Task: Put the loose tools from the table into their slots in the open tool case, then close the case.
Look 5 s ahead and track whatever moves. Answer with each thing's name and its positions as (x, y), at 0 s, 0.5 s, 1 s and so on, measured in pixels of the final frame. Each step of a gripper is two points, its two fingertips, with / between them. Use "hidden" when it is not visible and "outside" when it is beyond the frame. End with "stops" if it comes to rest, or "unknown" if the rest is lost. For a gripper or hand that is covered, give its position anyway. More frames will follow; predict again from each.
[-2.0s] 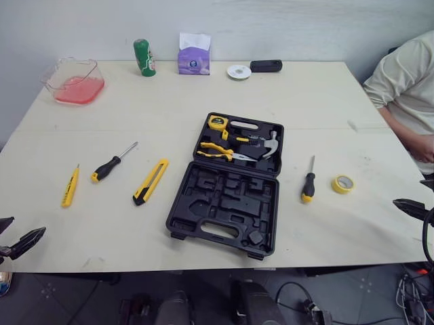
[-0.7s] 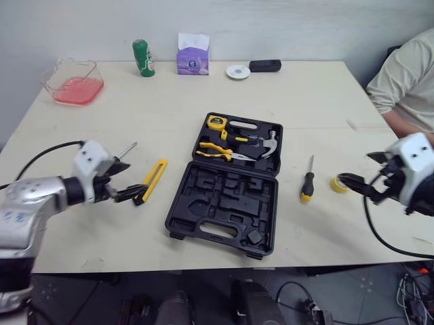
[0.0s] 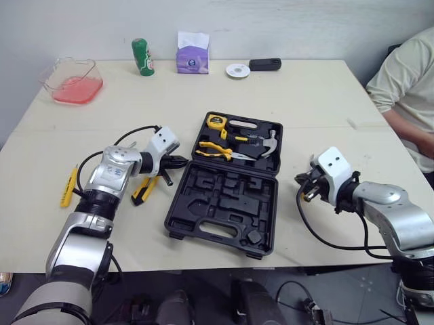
black tool case: (229, 185) (229, 188) (229, 196) (228, 197) (226, 195) (226, 196) (220, 196) (217, 196) (219, 195) stops
black and yellow screwdriver: (112, 164) (111, 164) (108, 164) (108, 165) (110, 165) (111, 166) (103, 170) (99, 171) (102, 167) (143, 152) (205, 176)
black and yellow screwdriver: (309, 181) (309, 181) hidden hidden (307, 181) (306, 183) (300, 181) (297, 180) (298, 179) hidden (303, 179)
yellow voltage tester pen: (71, 188) (69, 188) (67, 190) (67, 190) (70, 189) (69, 190) (62, 195) (58, 196) (57, 195) (63, 189) hidden
yellow utility knife: (151, 182) (151, 182) hidden hidden (149, 183) (149, 184) (143, 187) (138, 188) (139, 186) (144, 183) (142, 183)
left gripper: (188, 160)/(189, 162) (191, 165)/(191, 168) (185, 180)/(185, 184) (159, 189)/(161, 194) (124, 195)/(128, 200) (36, 224)/(61, 229) (24, 215)/(53, 222) (65, 180)/(90, 191) (96, 166)/(111, 175) (139, 150)/(146, 162) (199, 173)/(197, 183)
right gripper: (296, 176)/(294, 179) (284, 176)/(282, 179) (274, 178)/(272, 180) (300, 181)/(296, 184) (345, 184)/(338, 190) (423, 195)/(397, 208) (408, 181)/(388, 201) (311, 151)/(293, 180) (224, 145)/(216, 183) (250, 154)/(239, 189) (272, 179)/(259, 211)

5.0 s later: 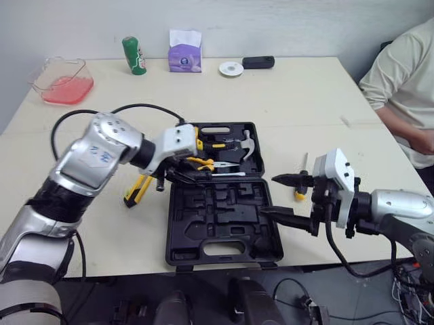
black tool case: (221, 194) (222, 194) (223, 193) (223, 193) (224, 188) (222, 188) (229, 190) (227, 194) stops
black and yellow screwdriver: (205, 175) (209, 185) (210, 187) (210, 185) (206, 184) (205, 185) (212, 185) (212, 190) stops
black and yellow screwdriver: (302, 179) (304, 179) (305, 179) (306, 179) (307, 180) (305, 179) (312, 184) (309, 187) stops
yellow voltage tester pen: hidden (63, 188) (64, 188) (64, 188) (66, 186) (65, 187) (77, 181) (78, 188) stops
yellow utility knife: (142, 183) (143, 182) (144, 182) (145, 182) (147, 181) (146, 181) (155, 179) (155, 185) stops
left gripper: (199, 173)/(197, 183) (204, 181)/(202, 191) (206, 183)/(204, 193) (206, 181)/(204, 191) (210, 175)/(205, 197) (221, 175)/(220, 179) (218, 180)/(218, 184) (217, 185)/(216, 189) (220, 183)/(219, 187) (222, 186)/(221, 189) (222, 187)/(222, 190)
right gripper: (271, 179)/(258, 211) (277, 183)/(262, 212) (280, 184)/(264, 211) (281, 183)/(264, 211) (282, 182)/(264, 210) (282, 181)/(264, 209) (277, 181)/(261, 209) (281, 183)/(263, 209) (280, 185)/(264, 212) (280, 189)/(265, 216) (281, 190)/(266, 216)

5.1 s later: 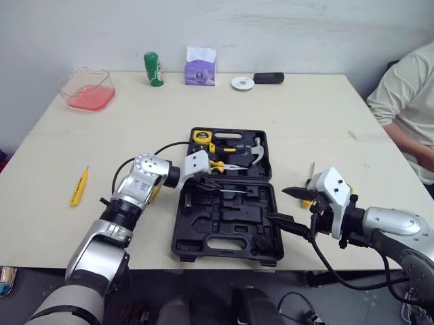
black and yellow screwdriver: (309, 187) (308, 185) (307, 184) (305, 182) (303, 180) (285, 184) (263, 189) (241, 194) (240, 195) (237, 198) (236, 199)
yellow voltage tester pen: (79, 188) (74, 189) (69, 190) hidden hidden hidden hidden hidden hidden hidden hidden
yellow utility knife: (155, 185) (151, 185) (148, 185) stops
left gripper: (222, 187)/(222, 190) (108, 204)/(123, 208) (34, 213)/(60, 219) (123, 186)/(137, 207) (212, 159)/(214, 195) (216, 161)/(216, 198) (198, 171)/(200, 205) (180, 180)/(184, 212) (184, 179)/(186, 213) (189, 176)/(193, 209) (193, 175)/(197, 208)
right gripper: (281, 190)/(266, 217) (366, 196)/(343, 216) (422, 198)/(396, 213) (368, 187)/(349, 203) (313, 177)/(303, 193) (283, 180)/(277, 193) (260, 186)/(257, 197) (237, 192)/(237, 200) (235, 194)/(235, 201) (249, 179)/(249, 211) (238, 188)/(237, 206)

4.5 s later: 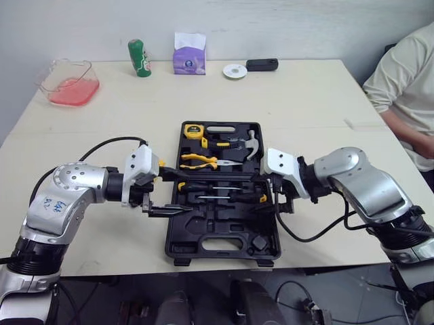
yellow voltage tester pen: hidden hidden hidden (64, 193) (64, 193) (63, 195) (60, 195) (71, 190) (113, 182) (198, 199) (201, 202)
left gripper: (189, 176)/(193, 209) (193, 175)/(197, 208) (197, 174)/(200, 207) (150, 188)/(163, 211) (34, 221)/(61, 224) (22, 222)/(53, 219) (46, 204)/(75, 199) (62, 196)/(77, 194) (106, 184)/(113, 189) (191, 195)/(190, 205) (201, 194)/(199, 206)
right gripper: (249, 179)/(249, 211) (238, 188)/(237, 206) (227, 196)/(226, 200) (265, 194)/(259, 201) (403, 190)/(378, 205) (389, 174)/(366, 194) (270, 158)/(265, 198) (236, 151)/(230, 197) (248, 159)/(242, 202) (269, 188)/(258, 227) (269, 189)/(259, 227)

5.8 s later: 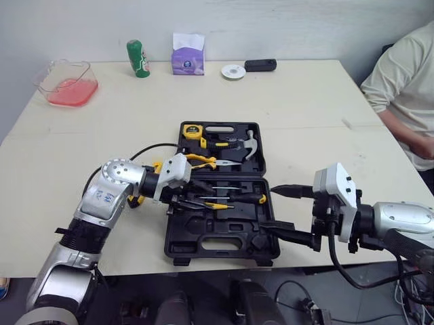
left gripper: (216, 193)/(214, 208) (210, 197)/(208, 209) (204, 202)/(203, 211) (198, 207)/(198, 212) (194, 207)/(194, 212) (208, 203)/(207, 208) (210, 205)/(209, 209) (190, 202)/(193, 209) (111, 195)/(133, 210) (90, 211)/(118, 221) (130, 188)/(153, 198)
right gripper: (270, 190)/(260, 226) (269, 190)/(259, 225) (269, 190)/(258, 225) (268, 190)/(258, 224) (269, 191)/(258, 225) (269, 191)/(258, 225) (268, 191)/(257, 227) (268, 184)/(257, 219) (266, 166)/(260, 202) (263, 158)/(259, 196) (265, 165)/(258, 202)

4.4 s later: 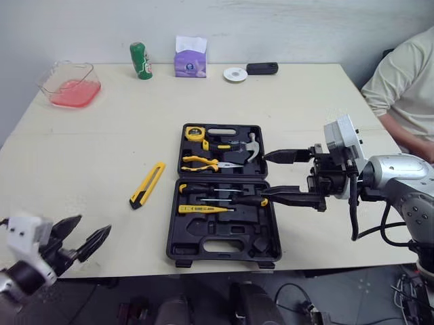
yellow utility knife: (147, 185) (145, 186) (145, 186) (178, 203) (210, 219) (224, 226) (224, 227) (224, 227) (222, 228) (221, 229) (220, 231)
left gripper: (81, 216)/(111, 225) (122, 192)/(146, 203) (137, 190)/(149, 196) (166, 202)/(175, 212) (196, 215)/(200, 228) (222, 219)/(221, 238) (228, 225)/(225, 236) (205, 216)/(207, 225) (171, 195)/(178, 210) (138, 174)/(150, 194) (226, 154)/(227, 191)
right gripper: (262, 157)/(260, 194) (265, 163)/(259, 201) (267, 166)/(260, 204) (275, 183)/(267, 220) (283, 199)/(275, 237) (285, 205)/(278, 242) (282, 206)/(275, 244) (312, 204)/(300, 238) (363, 199)/(343, 226) (414, 194)/(387, 214) (357, 173)/(349, 201)

